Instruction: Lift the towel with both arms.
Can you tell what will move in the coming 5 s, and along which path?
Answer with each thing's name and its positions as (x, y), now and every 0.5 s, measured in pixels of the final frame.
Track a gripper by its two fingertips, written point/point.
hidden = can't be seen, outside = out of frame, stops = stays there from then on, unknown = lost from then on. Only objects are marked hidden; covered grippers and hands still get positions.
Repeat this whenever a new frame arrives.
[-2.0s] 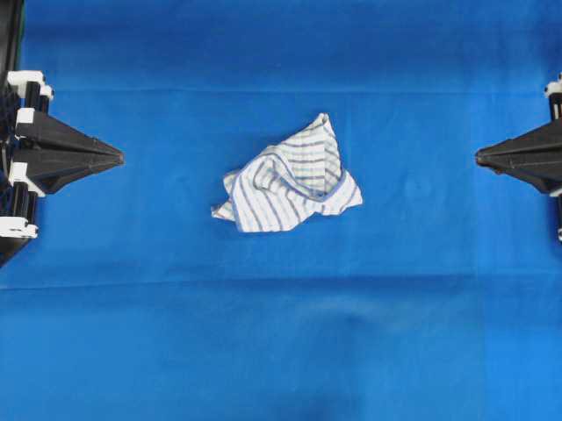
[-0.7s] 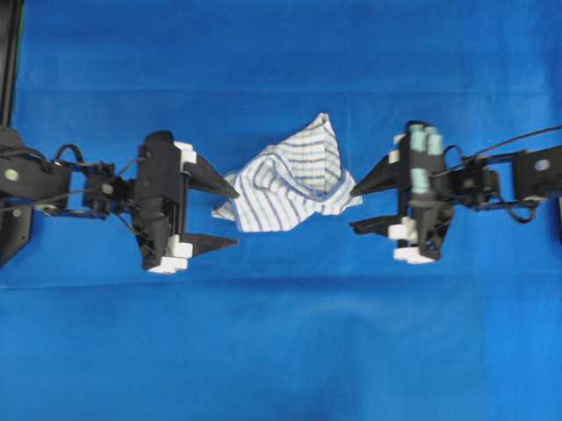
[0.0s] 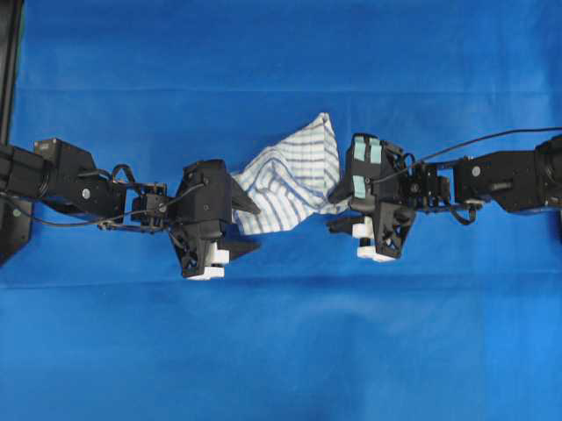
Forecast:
white towel with blue stripes: (288, 182) (288, 179) (281, 196) (277, 172) (267, 127) (272, 144) (284, 184) stops
robot's left gripper: (259, 215)/(257, 254) (253, 219)/(253, 225) (250, 202)/(250, 209) (230, 164)/(229, 172) (196, 109)/(196, 118) (199, 84)/(196, 146) (207, 97)/(203, 181) (238, 175)/(233, 243) (240, 217)/(234, 274) (242, 224)/(238, 277) (241, 247)/(240, 255)
robot's right gripper: (329, 233)/(332, 188) (329, 212)/(331, 196) (323, 197)/(325, 178) (336, 147)/(338, 123) (350, 99)/(352, 71) (349, 125)/(353, 61) (349, 154)/(354, 76) (336, 222)/(338, 161) (326, 257)/(326, 205) (328, 267)/(328, 218) (320, 244)/(320, 229)

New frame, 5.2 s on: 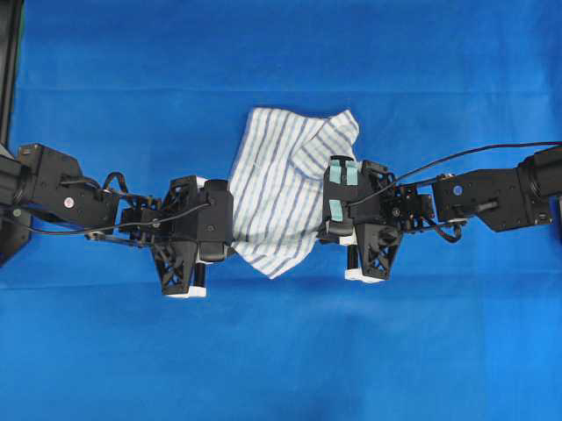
white towel with blue stripes: (285, 189) (285, 194) (284, 199) (272, 136) (272, 130) (269, 154) (267, 200) stops
robot's left gripper: (241, 251)/(240, 256) (241, 239)/(241, 244) (216, 184)/(216, 192) (175, 94)/(175, 103) (176, 82)/(176, 92) (180, 43)/(175, 146) (215, 99)/(210, 184) (253, 158)/(251, 224) (273, 185)/(273, 241) (273, 196)/(274, 241) (268, 216)/(268, 220)
robot's right gripper: (319, 242)/(319, 226) (313, 223)/(314, 206) (330, 168)/(332, 145) (343, 107)/(345, 78) (344, 96)/(347, 65) (339, 110)/(352, 17) (336, 146)/(347, 69) (337, 200)/(345, 142) (348, 217)/(356, 167) (347, 222)/(354, 176) (347, 206)/(349, 189)

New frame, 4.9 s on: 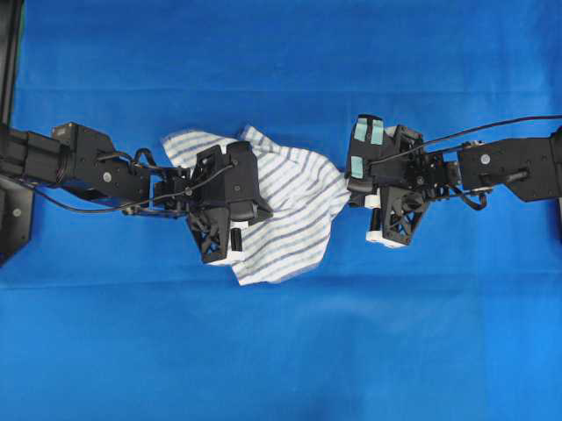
white towel with blue stripes: (267, 198) (268, 193) (280, 174) (269, 111) (260, 94) (270, 115) (289, 152) (300, 174) (300, 174) (300, 174) (302, 178)
robot's left gripper: (269, 216)/(269, 220) (267, 202)/(267, 206) (244, 162)/(244, 168) (179, 85)/(179, 92) (159, 72)/(159, 81) (159, 18)/(159, 117) (186, 55)/(187, 144) (235, 129)/(236, 199) (258, 166)/(260, 224) (270, 186)/(273, 238) (269, 211)/(269, 216)
robot's right gripper: (348, 206)/(351, 189) (334, 193)/(337, 175) (346, 155)/(351, 133) (379, 86)/(385, 58) (382, 75)/(389, 45) (375, 105)/(394, 15) (374, 122)/(391, 42) (359, 186)/(372, 127) (345, 203)/(357, 152) (343, 205)/(355, 160) (347, 190)/(351, 175)

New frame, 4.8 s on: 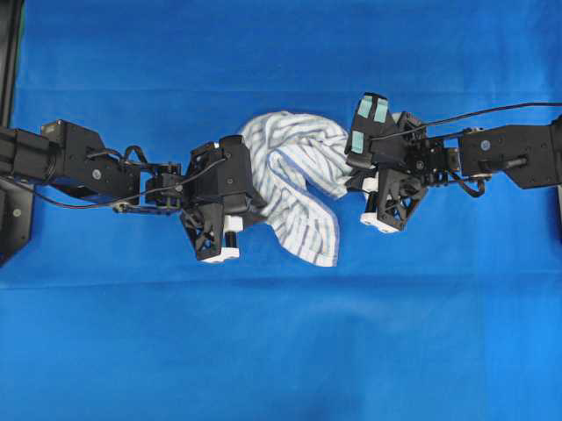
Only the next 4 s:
white towel with blue stripes: (302, 176) (303, 180) (294, 169) (276, 145) (270, 139) (281, 157) (283, 188) (281, 210) (281, 210)
robot's left gripper: (270, 206)/(271, 219) (270, 205)/(270, 210) (237, 173)/(237, 179) (146, 118)/(146, 126) (132, 102)/(132, 110) (129, 91)/(127, 119) (119, 52)/(113, 146) (177, 96)/(174, 176) (179, 117)/(177, 190)
robot's right gripper: (347, 191)/(351, 175) (346, 181)/(350, 165) (360, 136)/(367, 117) (385, 90)/(392, 66) (390, 79)/(397, 52) (391, 100)/(402, 43) (389, 110)/(406, 26) (378, 144)/(392, 69) (373, 182)/(379, 117)

